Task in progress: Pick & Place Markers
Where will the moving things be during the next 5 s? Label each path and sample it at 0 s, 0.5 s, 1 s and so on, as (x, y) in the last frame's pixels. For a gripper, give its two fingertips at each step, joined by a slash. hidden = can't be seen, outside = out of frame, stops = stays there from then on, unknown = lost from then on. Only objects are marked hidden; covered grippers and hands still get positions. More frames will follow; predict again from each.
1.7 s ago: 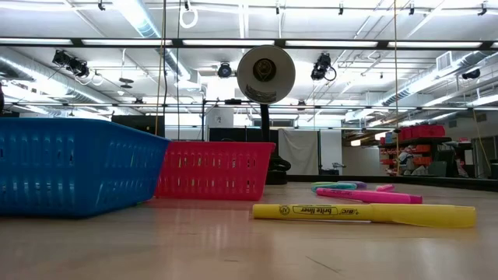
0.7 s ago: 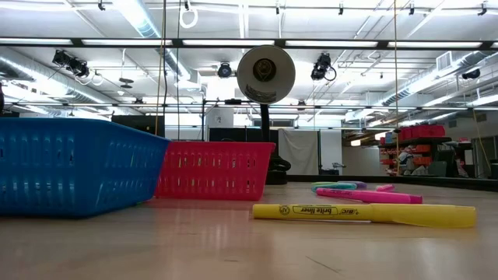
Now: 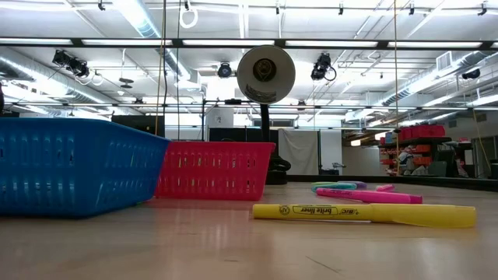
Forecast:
thick pink marker: hidden hidden hidden hidden hidden (61, 81) (61, 102) (64, 145) (66, 165) (68, 186) (68, 194)
robot's left gripper: outside outside outside outside (60, 24)/(50, 14) (82, 89)/(72, 84) (81, 110)/(70, 105) (86, 150)/(76, 148) (70, 161)/(47, 156) (75, 162)/(34, 151) (109, 118)/(75, 90)

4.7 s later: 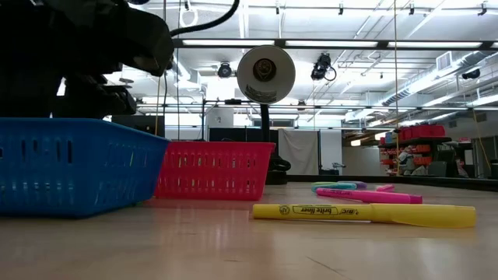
robot's left gripper: (69, 160)/(31, 144) (158, 81)/(133, 52) outside outside outside outside outside outside outside stops

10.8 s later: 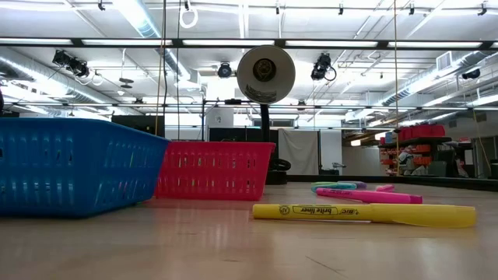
yellow highlighter: hidden hidden hidden hidden hidden hidden (196, 2) (194, 35) (208, 89) (210, 120) (209, 156)
robot's left gripper: outside outside outside outside outside outside (203, 0)/outside (185, 49)/(183, 46) (201, 102)/(199, 101) (198, 137)/(196, 136) (193, 168)/(191, 168)

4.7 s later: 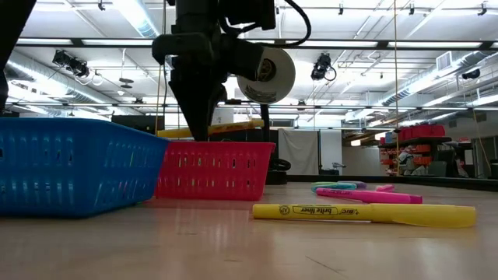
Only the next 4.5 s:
yellow highlighter: (210, 129) (208, 159) (205, 164) stops
robot's left gripper: (202, 142)/(200, 141) (186, 178)/(184, 178) (194, 172)/(186, 171) (208, 138)/(201, 133) (248, 79)/(246, 65) (275, 3)/outside outside outside outside outside

